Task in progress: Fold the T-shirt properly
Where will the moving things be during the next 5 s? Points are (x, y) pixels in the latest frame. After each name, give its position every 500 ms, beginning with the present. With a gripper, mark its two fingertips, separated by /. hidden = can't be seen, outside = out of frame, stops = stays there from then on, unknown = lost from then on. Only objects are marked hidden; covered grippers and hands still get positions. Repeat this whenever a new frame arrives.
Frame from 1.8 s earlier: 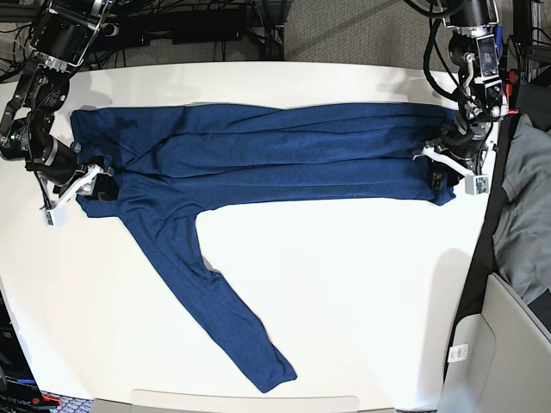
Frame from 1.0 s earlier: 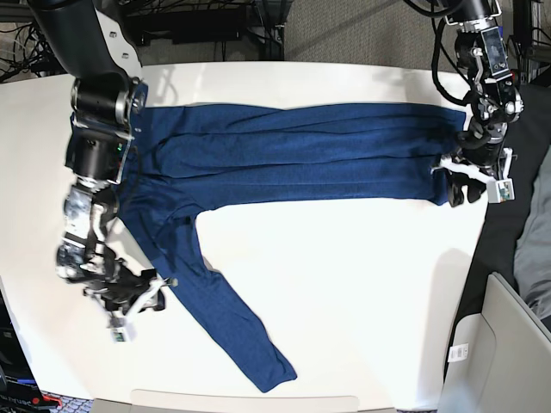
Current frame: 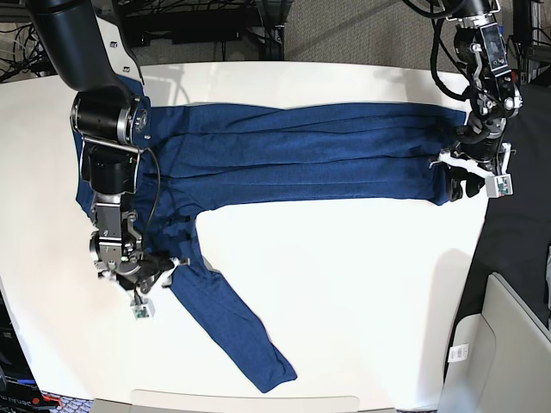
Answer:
blue long-sleeved T-shirt: (248, 182) (249, 182) (251, 176) (252, 170) (254, 166) stops
robot's left gripper: (466, 194)/(450, 197) (466, 193)/(450, 196) (465, 189)/(450, 192) (465, 190)/(450, 192) (464, 184)/(449, 186) (459, 179)/(444, 182) stops
robot's right gripper: (170, 278)/(155, 280) (185, 267)/(182, 267) (187, 244)/(186, 245) (221, 174)/(220, 174) (239, 139)/(239, 140) (265, 120)/(254, 134) (186, 221)/(164, 230) (209, 268)/(187, 275) (213, 274)/(190, 278) (206, 264)/(184, 268) (237, 255)/(220, 260)

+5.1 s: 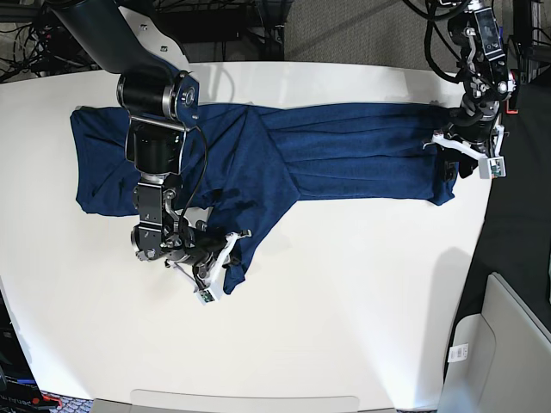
robot's left gripper: (459, 175)/(443, 178) (460, 175)/(445, 178) (473, 174)/(459, 177) (499, 167)/(485, 173) (499, 164)/(485, 169) (496, 162)/(482, 168) (490, 160)/(477, 166) (488, 159)/(474, 165) (487, 160)/(474, 166) (493, 160)/(473, 167) (483, 173)/(462, 174)
robot's right gripper: (238, 249)/(233, 251) (245, 235)/(243, 235) (334, 235)/(333, 236) (394, 226)/(393, 228) (404, 210)/(404, 213) (393, 194)/(393, 197) (421, 155)/(421, 158) (423, 148)/(423, 150) (444, 157)/(438, 177) (352, 197)/(342, 220) (264, 181)/(252, 202)

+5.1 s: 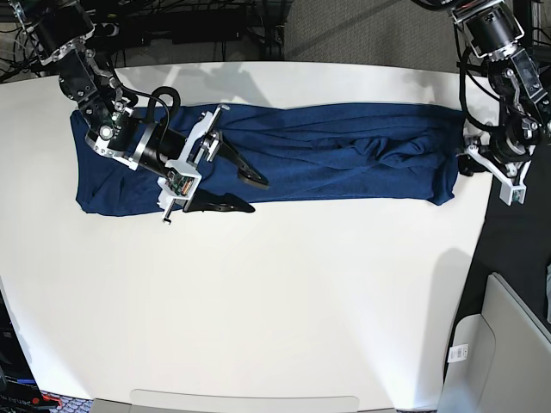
blue long-sleeved T-shirt: (259, 156) (259, 156) (259, 156) (258, 156) (255, 156) (256, 154) (268, 158) (249, 159) (234, 159) stops
robot's left gripper: (482, 169)/(461, 170) (474, 155)/(454, 157) (458, 159)/(440, 161) (445, 156)/(428, 158) (419, 161)/(403, 161) (422, 156)/(418, 156) (438, 179)/(434, 178) (359, 186)/(355, 183) (306, 188)/(302, 186) (301, 191)/(295, 187) (354, 206)/(339, 201)
robot's right gripper: (265, 180)/(253, 202) (252, 181)/(239, 201) (252, 181)/(239, 202) (253, 181)/(241, 202) (256, 174)/(243, 195) (249, 178)/(235, 198) (218, 181)/(204, 200) (214, 185)/(199, 203) (208, 187)/(193, 206) (204, 191)/(189, 209) (205, 192)/(190, 211)

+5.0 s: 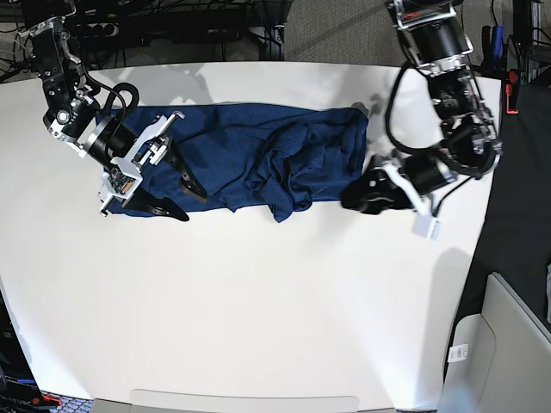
robot's left gripper: (354, 206)/(339, 201) (363, 178)/(347, 171) (350, 167)/(335, 161) (327, 164)/(325, 162) (282, 141)/(279, 138) (316, 151)/(308, 141) (319, 150)/(309, 142) (260, 139)/(251, 128) (318, 193)/(306, 184) (276, 178)/(265, 170) (255, 192)/(245, 182)
robot's right gripper: (205, 192)/(190, 211) (205, 194)/(190, 212) (206, 189)/(191, 207) (206, 189)/(191, 207) (206, 190)/(191, 208) (206, 190)/(191, 208) (206, 187)/(191, 205) (175, 189)/(159, 205) stops

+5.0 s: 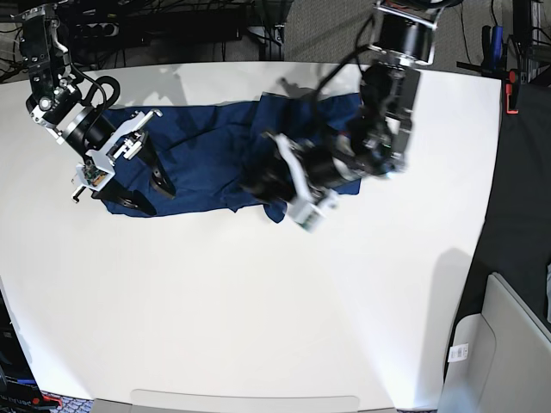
blue long-sleeved T-shirt: (232, 155) (232, 155) (232, 155) (232, 155) (235, 155) (238, 155) (240, 155) (243, 157) (266, 161) (307, 158) (325, 150)
robot's left gripper: (255, 192)/(245, 182) (360, 179)/(348, 172) (404, 165)/(390, 160) (396, 156)/(383, 152) (395, 148)/(382, 144) stops
robot's right gripper: (174, 189)/(158, 205) (146, 179)/(130, 193) (71, 157)/(53, 167) (82, 152)/(60, 156) (128, 158)/(107, 164) (156, 162)/(138, 165) (175, 168)/(164, 169) (168, 175)/(166, 175) (195, 201)/(193, 201) (335, 190)/(333, 192) (362, 136)/(360, 139)

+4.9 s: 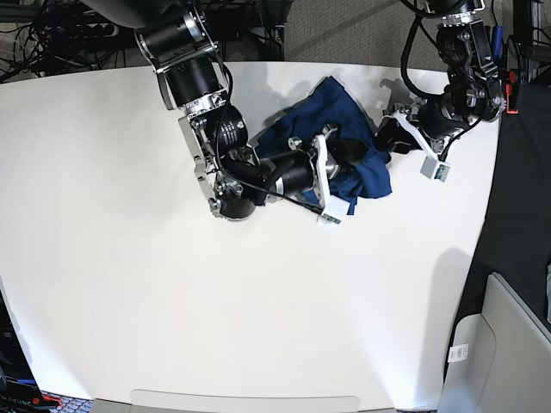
blue long-sleeved T-shirt: (325, 151) (325, 149) (325, 149) (325, 149) (330, 145) (330, 142) (330, 142) (330, 142) (331, 143) (336, 143) (341, 137)
robot's left gripper: (392, 147)/(379, 144) (393, 149)/(380, 146) (394, 150)/(381, 146) (390, 149)/(376, 146) (391, 150)/(377, 146) (427, 157)/(413, 155) (386, 160)/(371, 155) (360, 157)/(347, 151) (398, 169)/(393, 168) (425, 174)/(420, 172) (431, 138)/(424, 136)
robot's right gripper: (360, 144)/(358, 148) (359, 145)/(349, 164) (266, 175)/(254, 190) (288, 183)/(274, 198) (347, 125)/(341, 147) (333, 169)/(323, 189) (289, 181)/(276, 198) (281, 187)/(267, 203) (281, 184)/(267, 200) (280, 183)/(267, 199) (291, 189)/(277, 205)

